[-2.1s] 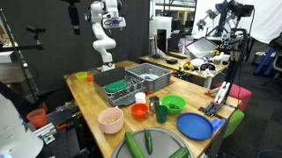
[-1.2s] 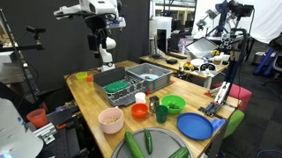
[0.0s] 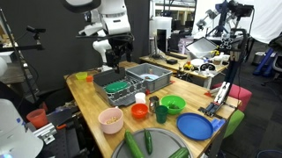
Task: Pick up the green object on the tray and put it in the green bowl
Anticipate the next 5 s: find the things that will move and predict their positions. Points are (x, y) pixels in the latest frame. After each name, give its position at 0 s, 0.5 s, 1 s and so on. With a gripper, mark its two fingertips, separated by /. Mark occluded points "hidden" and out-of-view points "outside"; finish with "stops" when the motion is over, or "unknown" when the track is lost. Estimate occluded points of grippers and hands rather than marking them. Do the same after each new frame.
small dark green cucumber: (149, 141) (149, 141) (149, 141) (149, 141) (149, 141) (149, 141) (149, 141) (149, 141) (149, 141) (150, 140) (157, 131)
gripper: (118, 73)/(129, 62) (130, 89)/(143, 79) (130, 89)/(145, 79) (138, 105)/(156, 99) (142, 119)/(160, 119) (141, 126)/(158, 127) (141, 127)/(159, 128) (137, 135)/(154, 136) (140, 137)/(154, 138) (146, 138)/(152, 138) (153, 133)/(158, 133)

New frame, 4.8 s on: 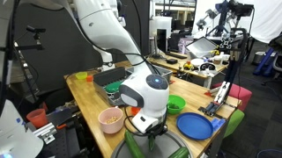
small dark green cucumber: (151, 139) (166, 119) (168, 99) (165, 89) (164, 87) (164, 82) hidden hidden hidden hidden (168, 94)
gripper: (149, 137)/(154, 137) (164, 120)/(168, 120) (164, 89)/(169, 87) (161, 86)/(166, 85) (161, 86)/(166, 84) (159, 80)/(163, 79) (157, 76)/(161, 74) (161, 83)/(164, 82) (164, 85)/(167, 84) (165, 85)/(168, 84) (166, 91)/(169, 90)

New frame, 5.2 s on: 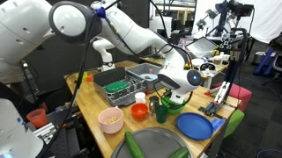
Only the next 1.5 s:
small dark green cucumber: (168, 94) (170, 101) (171, 102) hidden
gripper: (167, 94)/(170, 93) (170, 99)/(174, 97) (169, 98)/(178, 93) (165, 92)/(177, 88)

